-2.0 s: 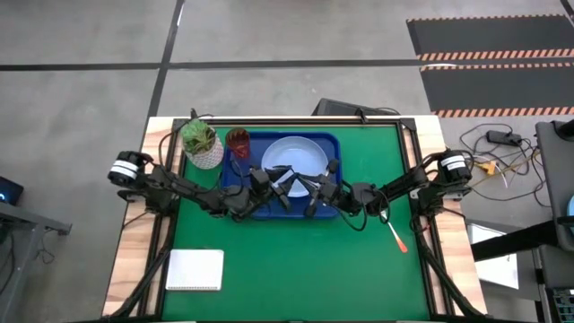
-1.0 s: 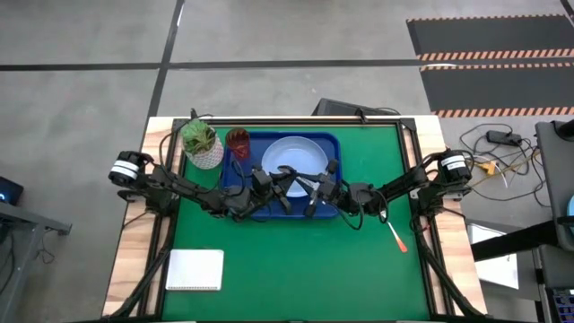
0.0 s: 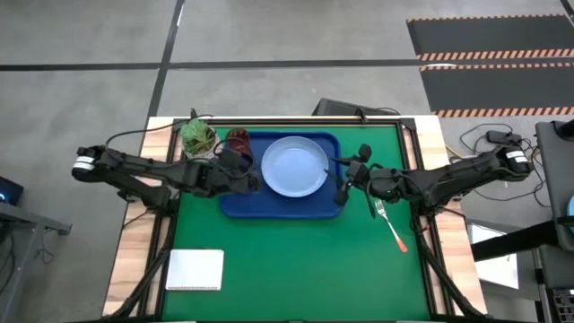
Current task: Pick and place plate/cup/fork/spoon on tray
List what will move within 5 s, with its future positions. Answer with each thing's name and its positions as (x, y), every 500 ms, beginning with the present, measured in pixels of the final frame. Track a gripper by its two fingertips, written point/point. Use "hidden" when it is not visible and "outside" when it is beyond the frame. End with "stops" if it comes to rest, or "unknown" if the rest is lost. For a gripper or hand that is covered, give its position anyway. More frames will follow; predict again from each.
left gripper: (248, 174)/(250, 176) (244, 179)/(247, 179) (241, 179)/(244, 179) (240, 178)/(243, 179) (240, 179)/(243, 179) (238, 179)/(244, 180) (236, 180)/(244, 181) (236, 180)/(246, 182) (244, 180)/(252, 184) (254, 181)/(259, 185) (270, 186)/(272, 189)
right gripper: (329, 159)/(324, 170) (335, 159)/(329, 170) (338, 159)/(331, 170) (339, 160)/(332, 170) (339, 160)/(332, 170) (339, 160)/(332, 170) (339, 160)/(332, 170) (338, 161)/(332, 172) (336, 168)/(332, 178) (335, 181)/(333, 189) (344, 215)/(340, 222)

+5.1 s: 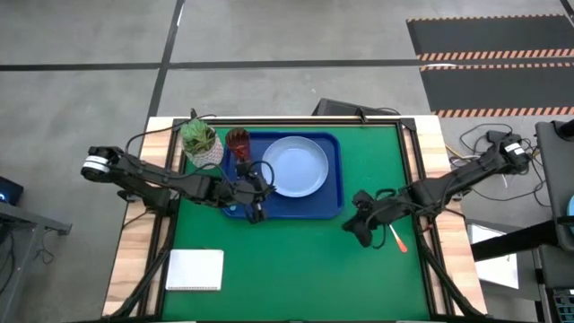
fork with orange handle: (391, 226) (391, 226) (391, 226) (391, 226) (391, 226) (387, 228) (355, 209) (323, 193) (307, 187) (304, 181) (301, 180)
left gripper: (273, 187)/(274, 189) (287, 179)/(287, 181) (286, 177)/(286, 180) (286, 176)/(286, 178) (285, 175)/(285, 178) (286, 175)/(286, 177) (287, 174)/(287, 177) (287, 174)/(287, 177) (288, 177)/(288, 181) (290, 179)/(291, 185) (293, 179)/(294, 183)
right gripper: (346, 222)/(342, 228) (377, 214)/(368, 220) (381, 215)/(371, 222) (386, 217)/(375, 224) (387, 219)/(381, 222) (383, 220)/(380, 222) (353, 202)/(351, 204) (322, 188)/(321, 191) (305, 185)/(305, 188) (302, 178)/(300, 182) (300, 175)/(298, 181)

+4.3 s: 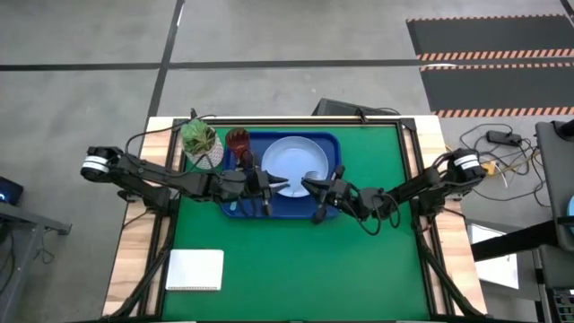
fork with orange handle: (306, 181) (302, 181) (299, 180) (286, 177) (273, 182) (275, 186) (275, 185) (275, 182) (290, 168) (321, 170) (334, 170)
left gripper: (289, 179)/(290, 186) (292, 179)/(292, 184) (295, 179)/(295, 182) (288, 176)/(288, 179) (277, 181)/(277, 183) (278, 185)/(278, 187) (279, 184)/(279, 186) (278, 180)/(279, 186) (272, 177)/(271, 189) (266, 174)/(265, 187) (265, 171)/(265, 183)
right gripper: (302, 179)/(301, 182) (301, 176)/(299, 181) (299, 173)/(297, 180) (303, 167)/(299, 179) (297, 170)/(295, 184) (277, 173)/(279, 188) (271, 177)/(272, 184) (270, 177)/(270, 180) (286, 163)/(286, 166) (318, 161)/(318, 164) (331, 161)/(333, 164)

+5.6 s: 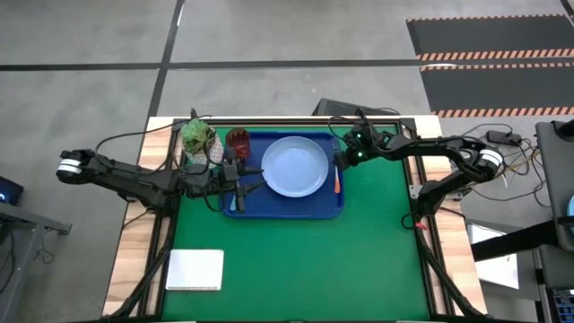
left gripper: (265, 170)/(265, 182) (265, 170)/(266, 182) (265, 170)/(266, 181) (267, 171)/(268, 183) (282, 176)/(282, 181) (279, 178)/(279, 182) (276, 177)/(276, 181) (277, 176)/(277, 180) (274, 177)/(274, 181) (269, 180)/(269, 183) (263, 184)/(263, 187)
right gripper: (333, 161)/(336, 163) (330, 159)/(338, 164) (328, 161)/(335, 167) (327, 166)/(330, 170) (326, 167)/(328, 170) (326, 170)/(327, 173) (322, 180)/(322, 183) (320, 182)/(320, 185) (320, 184)/(320, 186) stops

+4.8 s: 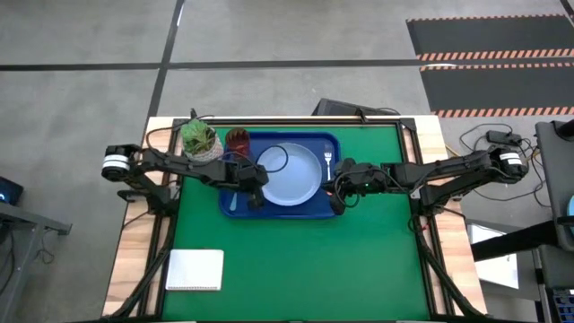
left gripper: (265, 181)/(265, 185) (260, 188)/(260, 191) (248, 189)/(248, 192) (233, 185)/(233, 188) (227, 184)/(227, 187) (228, 186)/(228, 189) (230, 190)/(230, 192) (233, 193)/(233, 195) (235, 195)/(235, 198) stops
right gripper: (321, 185)/(321, 188) (325, 191)/(325, 193) (336, 194)/(336, 197) (349, 193)/(349, 196) (359, 190)/(359, 192) stops

